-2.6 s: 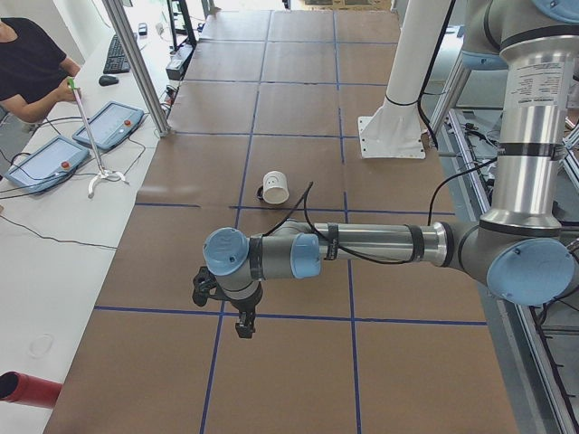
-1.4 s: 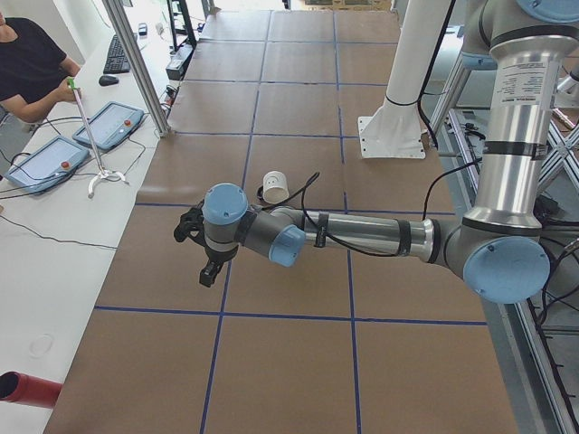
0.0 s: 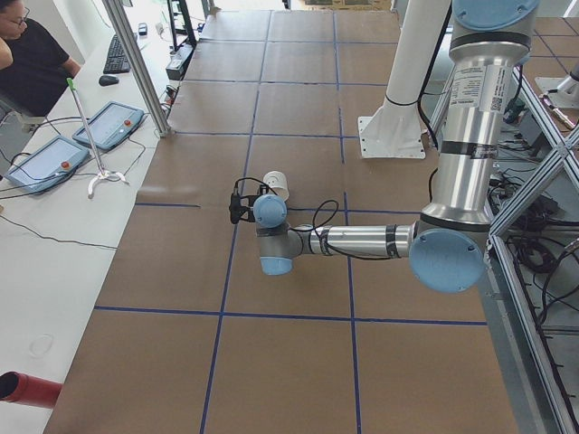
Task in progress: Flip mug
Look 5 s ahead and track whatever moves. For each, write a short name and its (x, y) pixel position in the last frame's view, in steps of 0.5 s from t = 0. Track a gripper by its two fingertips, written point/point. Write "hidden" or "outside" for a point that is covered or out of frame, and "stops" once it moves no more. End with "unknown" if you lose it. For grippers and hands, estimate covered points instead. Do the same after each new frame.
white mug with black handle: (274, 187) (274, 187) (274, 187) (274, 187) (274, 187) (274, 187) (274, 186) (274, 186) (274, 184) (274, 177) (272, 166)
black robot gripper: (265, 215)/(265, 205) (270, 208)/(270, 198) (275, 201)/(275, 190) (278, 195)/(278, 182) (279, 189)/(279, 175) (277, 183)/(277, 168) (276, 181)/(276, 170) (275, 180)/(275, 173) (275, 178)/(275, 173) (274, 172)/(274, 166) (273, 160)/(273, 155)

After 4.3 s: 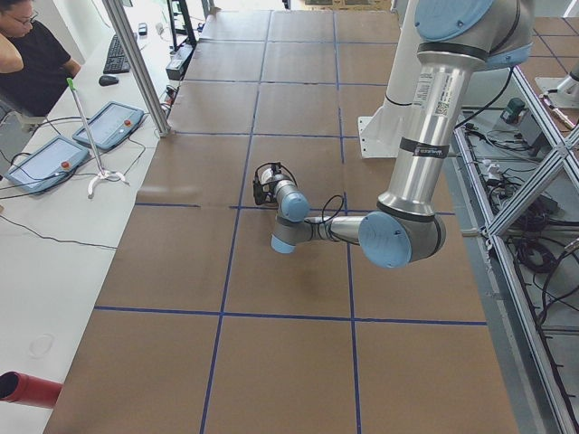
white mug with black handle: (274, 183) (273, 172) (271, 159) (269, 142) (268, 122) (273, 114) (277, 110) (282, 117) (284, 122) stops
black robot gripper: (274, 177)/(274, 172) (274, 166)/(274, 160) (272, 153)/(272, 148) (270, 136)/(270, 132) (269, 115)/(269, 111) (274, 107)/(274, 103) (279, 102)/(279, 99) (285, 111)/(285, 107) (287, 115)/(287, 111) (288, 116)/(288, 112) (288, 107)/(289, 102)

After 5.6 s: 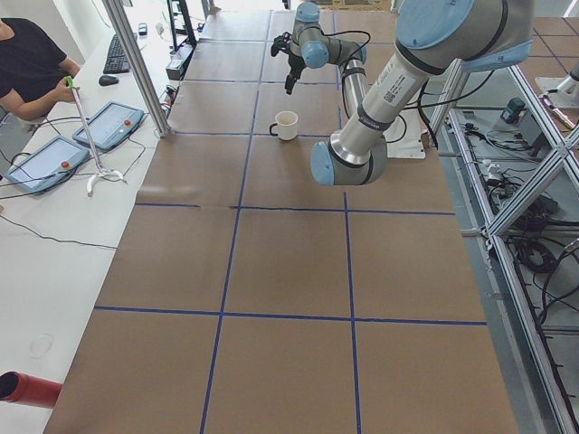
black robot gripper: (288, 94)/(289, 89) (262, 104)/(265, 99) (238, 116)/(241, 111) (228, 145)/(230, 139) (220, 178)/(222, 172) (220, 236)/(222, 230) (221, 295)/(223, 288) (226, 308)/(228, 301) (232, 320)/(235, 312) stops

